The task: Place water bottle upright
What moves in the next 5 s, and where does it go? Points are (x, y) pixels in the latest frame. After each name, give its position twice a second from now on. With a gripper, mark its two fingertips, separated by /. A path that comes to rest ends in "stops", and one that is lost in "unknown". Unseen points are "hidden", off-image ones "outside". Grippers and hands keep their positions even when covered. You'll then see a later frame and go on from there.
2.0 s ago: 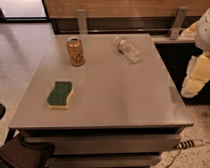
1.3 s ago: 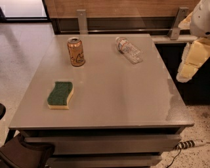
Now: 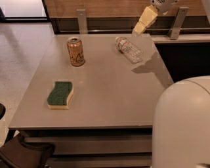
robot gripper: (135, 33)/(164, 14) (125, 33)/(157, 19) (117, 35)/(150, 23) (113, 38)/(146, 27) (112, 48)/(145, 36) (113, 48)/(145, 37) (113, 48)/(145, 38) (115, 50)/(147, 40) (114, 52)/(144, 39) (119, 51)/(138, 42) (121, 51)/(135, 43)

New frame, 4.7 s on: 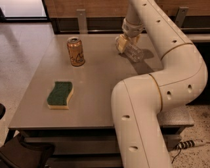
clear plastic water bottle: (130, 50) (129, 49) (128, 48) (129, 46) (135, 38) (142, 28) (146, 20) (148, 15) (147, 15) (141, 16) (138, 18)
robot gripper: (121, 51)/(136, 43) (121, 51)/(135, 43) (120, 50)/(134, 43) (121, 48)/(134, 41) (126, 40)/(138, 32) (133, 30)/(144, 22) (137, 23)/(147, 15) (139, 20)/(147, 11) (138, 19)/(147, 10) (132, 19)/(141, 10) (131, 21)/(140, 12)

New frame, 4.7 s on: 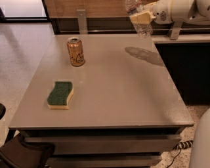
clear plastic water bottle: (138, 16) (138, 19) (137, 22) (137, 25) (136, 26) (136, 30) (133, 31) (133, 34) (133, 36) (135, 38) (136, 39)
robot gripper: (131, 19)/(140, 10) (131, 22)/(140, 13) (131, 25)/(140, 17) (131, 28)/(140, 20) (131, 30)/(140, 22) (130, 33)/(140, 25) (127, 34)/(137, 27) (127, 36)/(137, 29) (128, 38)/(137, 31) (129, 40)/(139, 33) (130, 42)/(140, 35)

